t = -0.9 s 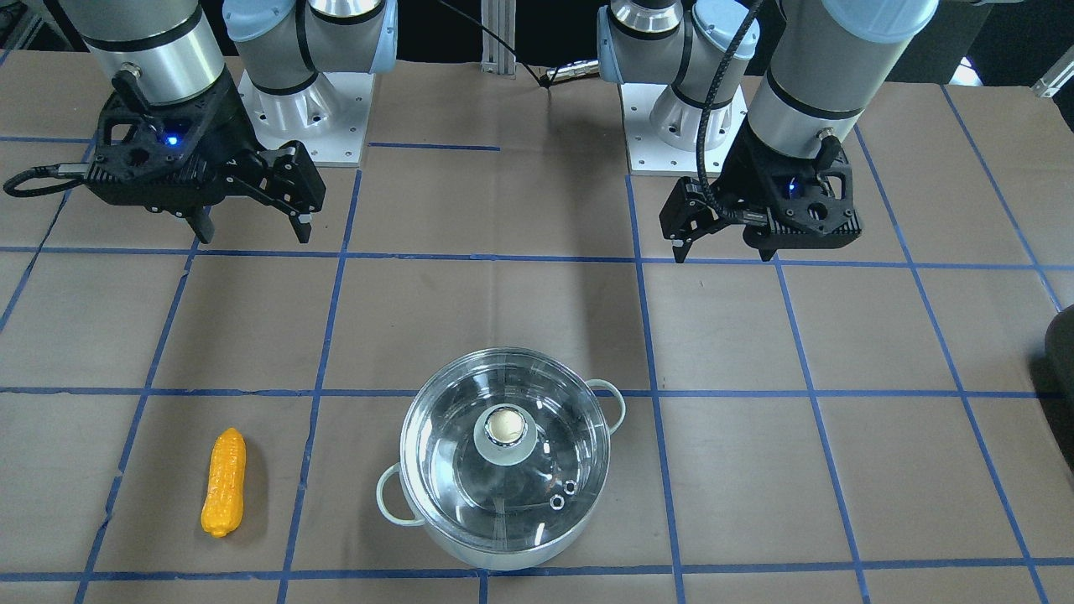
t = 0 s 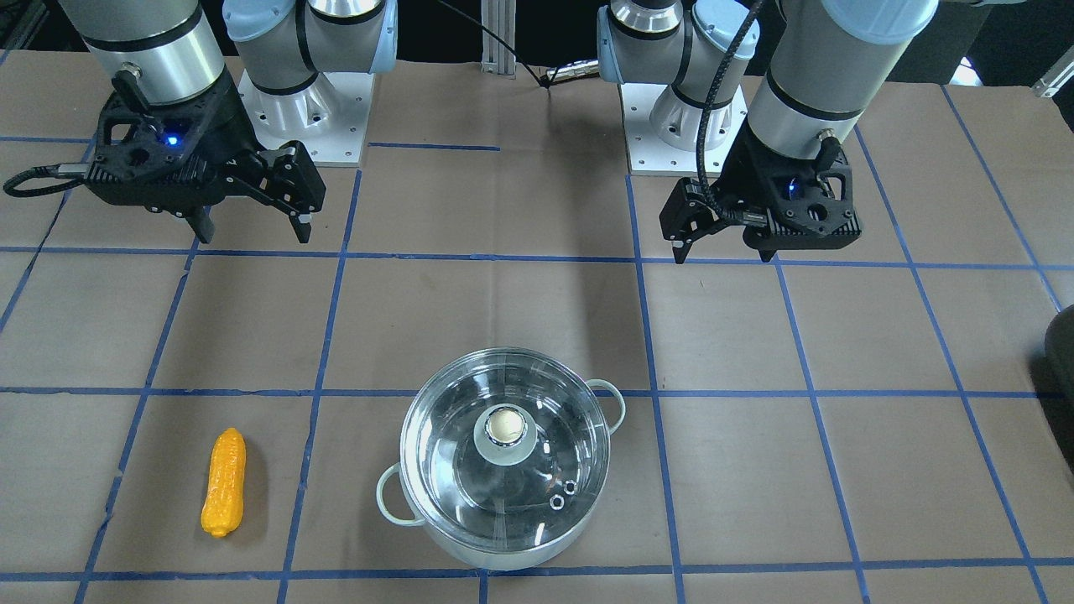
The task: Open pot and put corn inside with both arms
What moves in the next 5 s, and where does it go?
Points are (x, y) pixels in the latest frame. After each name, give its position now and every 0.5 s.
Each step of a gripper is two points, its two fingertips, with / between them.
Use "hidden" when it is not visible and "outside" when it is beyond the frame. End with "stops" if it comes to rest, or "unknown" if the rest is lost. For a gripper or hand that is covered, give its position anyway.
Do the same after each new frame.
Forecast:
yellow corn cob: (223, 482) (223, 482) (223, 482) (223, 482) (223, 482) (223, 482) (223, 482) (223, 482) (221, 486) (224, 486) (245, 471)
glass pot lid: (505, 446) (505, 446) (505, 446) (505, 446) (505, 446) (504, 447) (502, 447) (525, 449) (633, 454) (729, 464) (774, 498)
robot's left gripper: (757, 258)/(680, 260) (735, 283)/(654, 285) (638, 358)/(555, 360) (575, 415)/(496, 420) (551, 420)/(473, 425) (544, 426)/(467, 431) (533, 426)/(464, 430) (520, 422)/(478, 423) (583, 397)/(537, 398) (765, 438)/(720, 438) (803, 483)/(765, 484)
robot's right gripper: (304, 238)/(215, 238) (304, 238)/(215, 238) (305, 239)/(216, 238) (305, 239)/(216, 239) (304, 239)/(214, 239) (254, 246)/(161, 244) (192, 339)/(101, 341) (224, 453)/(146, 462) (261, 465)/(198, 475) (240, 479)/(211, 483) (273, 451)/(240, 455)

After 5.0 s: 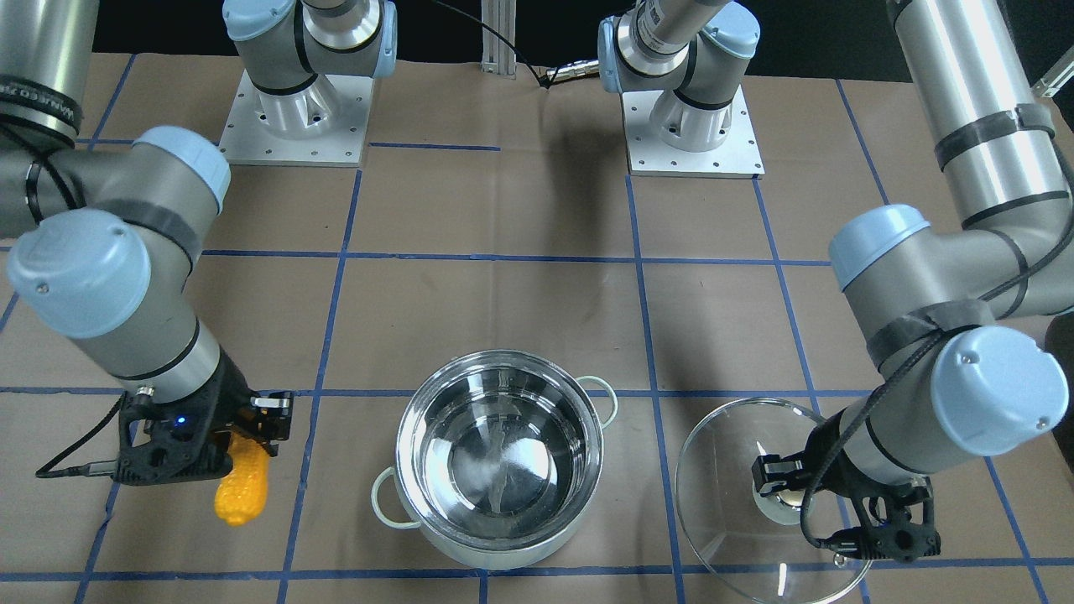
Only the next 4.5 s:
yellow corn cob: (245, 471) (351, 473) (456, 474) (495, 470) (497, 463) stops
robot's left gripper: (803, 483)/(765, 484) (777, 486)/(743, 488) (789, 479)/(755, 483) (819, 447)/(754, 455) (836, 328)/(762, 333) (782, 282)/(707, 278) (747, 274)/(670, 268) (740, 248)/(664, 241) (743, 243)/(669, 237) (755, 245)/(679, 241)
robot's right gripper: (273, 451)/(240, 455) (421, 431)/(387, 435) (500, 451)/(470, 455) (512, 450)/(483, 455) (521, 443)/(474, 451) (499, 385)/(418, 395) (354, 252)/(264, 251) (321, 206)/(237, 201) (322, 197)/(232, 194) (324, 195)/(234, 193)

